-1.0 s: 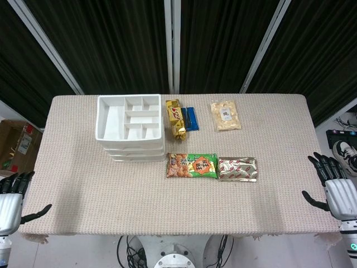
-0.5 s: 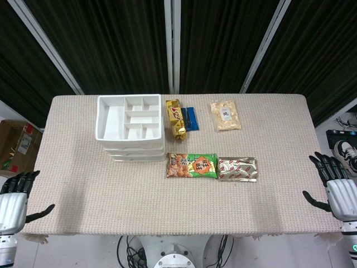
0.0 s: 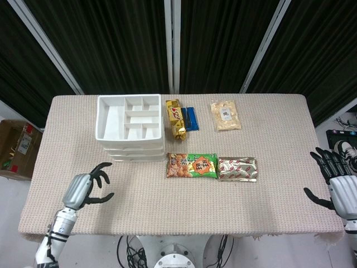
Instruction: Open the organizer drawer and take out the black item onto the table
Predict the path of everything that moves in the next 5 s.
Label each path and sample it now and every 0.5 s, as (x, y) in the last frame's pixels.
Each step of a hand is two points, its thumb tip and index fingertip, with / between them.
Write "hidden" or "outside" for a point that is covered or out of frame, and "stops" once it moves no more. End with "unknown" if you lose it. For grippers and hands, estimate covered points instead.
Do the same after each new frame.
clear plastic drawer: (132, 133) (132, 133) (132, 133) (132, 132) (132, 133) (132, 138) (132, 140) (132, 140) (132, 143) (132, 151) (132, 160)
small black item: hidden hidden hidden hidden hidden (126, 146) (126, 146) (126, 146) (126, 149) (126, 157) (126, 165)
teal binder clip: hidden hidden hidden hidden hidden hidden hidden hidden hidden (112, 151) (112, 159)
left robot hand: (114, 194)/(112, 164) (139, 175)/(138, 154) (138, 165)/(136, 147) (142, 162)/(141, 146) (139, 161)/(140, 147) (138, 169)/(139, 156) (124, 180)/(126, 162) (112, 176)/(115, 155) (114, 172)/(119, 154) (114, 181)/(119, 165) (111, 192)/(118, 170)

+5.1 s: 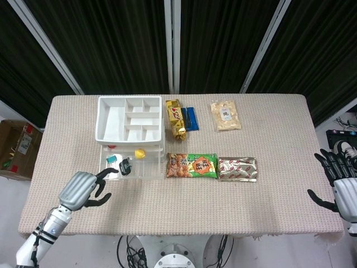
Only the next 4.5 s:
small black item: (126, 167) (126, 167) (126, 167) (126, 167) (125, 168) (128, 165) (149, 180) (175, 203) (180, 198) (180, 198)
left robot hand: (110, 194)/(118, 171) (108, 173)/(120, 155) (122, 166)/(132, 152) (124, 169)/(136, 156) (123, 171)/(136, 158) (126, 167)/(138, 154) (147, 182)/(158, 174) (173, 206)/(182, 203) (152, 196)/(159, 181) (68, 172)/(67, 139)
right robot hand: (308, 190)/(315, 154) (310, 191)/(317, 155) (310, 191)/(317, 155) (311, 190)/(319, 154) (312, 190)/(320, 154) (312, 191)/(320, 155) (312, 192)/(321, 156) (314, 194)/(323, 158) (314, 194)/(324, 157) (311, 193)/(318, 157)

